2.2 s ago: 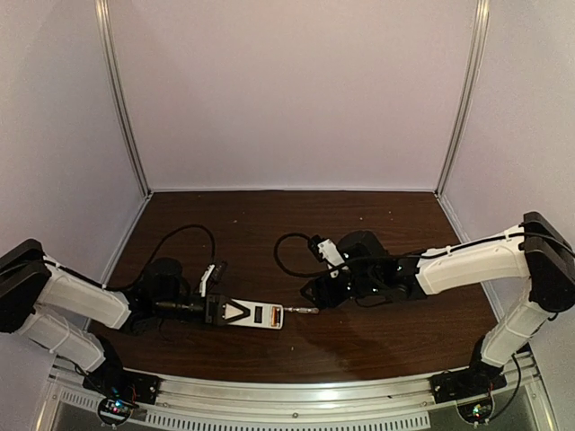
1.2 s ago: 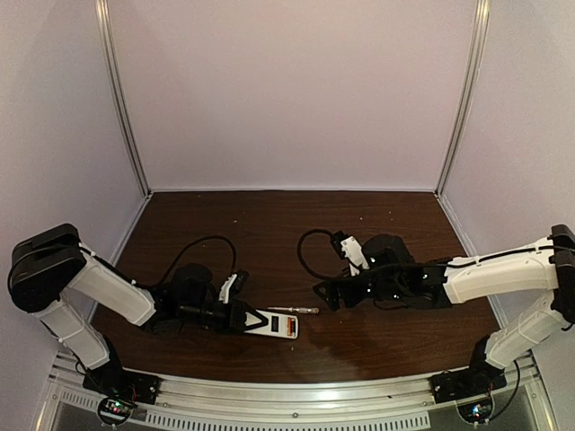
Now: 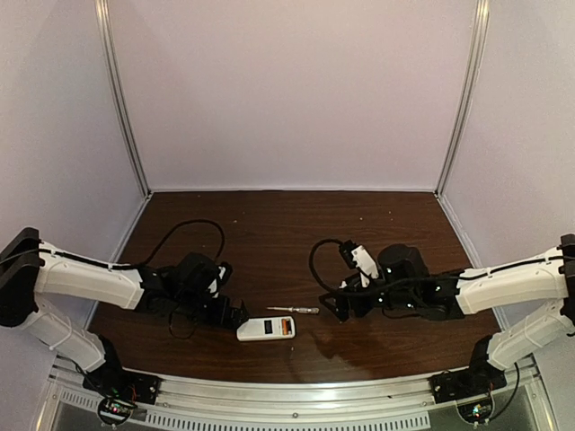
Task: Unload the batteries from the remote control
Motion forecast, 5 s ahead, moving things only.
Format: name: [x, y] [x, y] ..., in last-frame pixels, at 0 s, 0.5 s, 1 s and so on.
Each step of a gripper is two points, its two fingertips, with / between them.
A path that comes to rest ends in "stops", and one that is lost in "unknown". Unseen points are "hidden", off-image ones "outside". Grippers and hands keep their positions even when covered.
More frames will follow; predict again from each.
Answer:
clear-handled screwdriver: [294, 310] [294, 310] [294, 310] [294, 310] [294, 309] [294, 303] [300, 294] [304, 283] [299, 277] [291, 276] [289, 281]
left gripper: [247, 319]/[244, 308] [238, 289]/[234, 281] [240, 281]/[234, 277] [245, 278]/[239, 274] [254, 276]/[250, 272] [262, 274]/[258, 271] [269, 271]/[266, 268] [271, 268]/[269, 265] [266, 268]/[265, 266] stops
right gripper: [342, 321]/[320, 299] [325, 333]/[304, 315] [311, 330]/[298, 313] [308, 321]/[300, 311] [307, 315]/[303, 309] [306, 312]/[306, 307] [311, 305]/[313, 300] [316, 296]/[318, 290] [314, 291]/[316, 286] [306, 291]/[310, 286] [301, 295]/[306, 289]

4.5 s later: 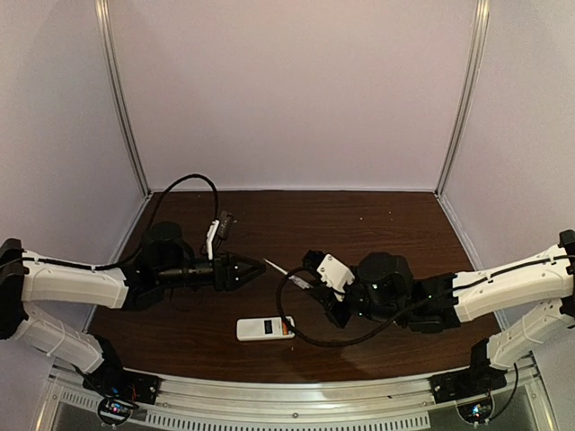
clear-handled screwdriver: [290, 276] [288, 282] [288, 282] [285, 282] [280, 278] [277, 268] [275, 259] [280, 256] [281, 253] stops
left gripper: [266, 268]/[265, 265] [267, 269]/[266, 266] [268, 268]/[267, 266] [265, 268]/[264, 265] [258, 264]/[257, 262] [254, 256]/[253, 253] [250, 248]/[249, 245] [254, 245]/[253, 242] [256, 243]/[255, 241] stops
right gripper: [305, 291]/[309, 286] [301, 295]/[305, 289] [299, 297]/[304, 289] [299, 303]/[302, 292] [299, 299]/[303, 288] [295, 273]/[304, 261] [289, 262]/[290, 254] [281, 254]/[283, 248] [277, 252]/[279, 246] [275, 249]/[277, 243] [274, 249]/[276, 244]

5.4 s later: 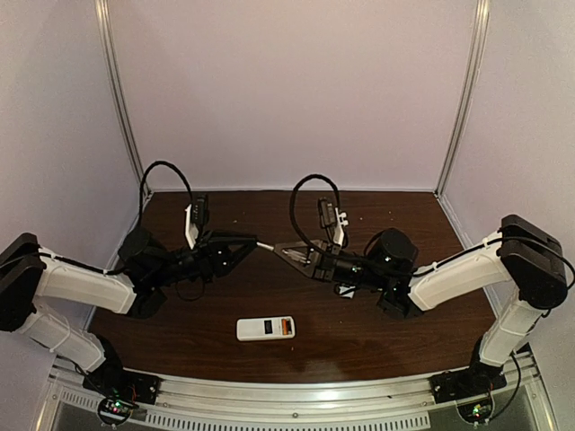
white remote control: [266, 329] [266, 329] [266, 329] [266, 329] [266, 329] [266, 329] [267, 328] [271, 328] [276, 327] [280, 327] [284, 327]
clear-handled screwdriver: [283, 251] [289, 255] [304, 263] [322, 272] [329, 275] [337, 277] [343, 279] [348, 280] [353, 281] stops
orange and black battery: [288, 326] [288, 326] [288, 326] [288, 326] [288, 326] [288, 326] [289, 326] [292, 324] [297, 323] [301, 324] [306, 325]
left gripper: [257, 244]/[257, 237] [243, 251]/[237, 235] [236, 267]/[223, 246] [237, 288]/[217, 266] [243, 306]/[227, 283] [249, 325]/[236, 299] [256, 337]/[245, 310] [266, 338]/[257, 312] [276, 338]/[270, 314] [275, 335]/[267, 306] [275, 331]/[264, 298]
right gripper: [273, 250]/[275, 245] [285, 256]/[286, 251] [301, 265]/[302, 260] [318, 274]/[319, 269] [326, 277]/[327, 271] [333, 279]/[334, 274] [339, 281]/[340, 276] [345, 283]/[346, 277] [350, 284]/[351, 278] stops

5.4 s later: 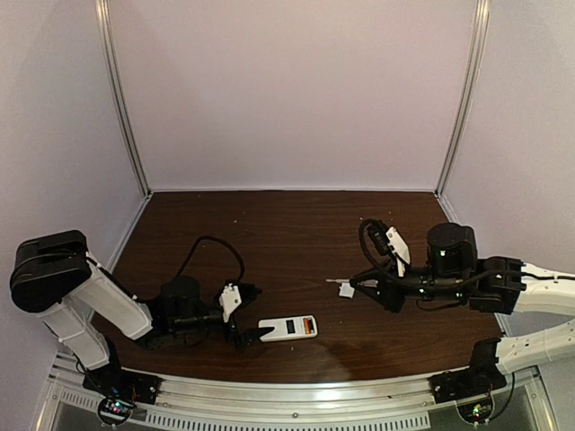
white remote control: [287, 328] [288, 327] [289, 327] [290, 327] [292, 317] [291, 308] [288, 310] [288, 313] [288, 316] stops
clear-handled screwdriver: [353, 282] [355, 281] [357, 280] [359, 278] [364, 274] [359, 269] [339, 287] [335, 301] [330, 310] stops
orange and black battery: [310, 326] [311, 326] [312, 325] [313, 325] [314, 315] [314, 305] [313, 310] [312, 313] [313, 317] stops
left gripper: [275, 329]/[261, 291] [280, 335]/[271, 300] [287, 337]/[280, 307] [293, 338]/[289, 314] [294, 329]/[292, 305] [295, 320]/[292, 296] [291, 322]/[290, 298] [290, 325]/[289, 301] [289, 329]/[289, 304] stops
right gripper: [349, 284]/[350, 279] [351, 283]/[352, 278] [354, 281]/[354, 277] [356, 280]/[357, 276] [360, 276]/[361, 271] [354, 272]/[355, 267] [335, 289]/[336, 284] [332, 304]/[332, 299] [329, 312]/[329, 307] [326, 313]/[326, 309] [324, 314]/[324, 310]

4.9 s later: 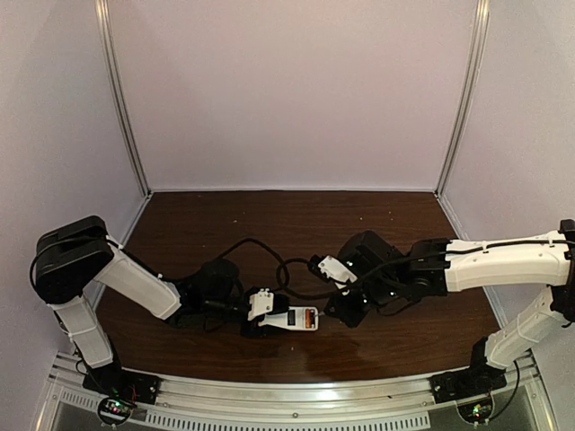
clear-handled screwdriver: [326, 312] [326, 314] [326, 316] [323, 319] [319, 322] [314, 323] [320, 328] [323, 329] [326, 329] stops
orange and black battery: [312, 319] [311, 320] [311, 322] [310, 324] [308, 328] [307, 330] [308, 330] stops
right gripper: [324, 314]/[324, 310] [325, 315]/[325, 311] [325, 317]/[325, 313] [322, 321]/[321, 316] [317, 325]/[316, 320] [312, 327]/[310, 321] [317, 330]/[316, 326] [320, 332]/[320, 327] [322, 331]/[322, 326] stops

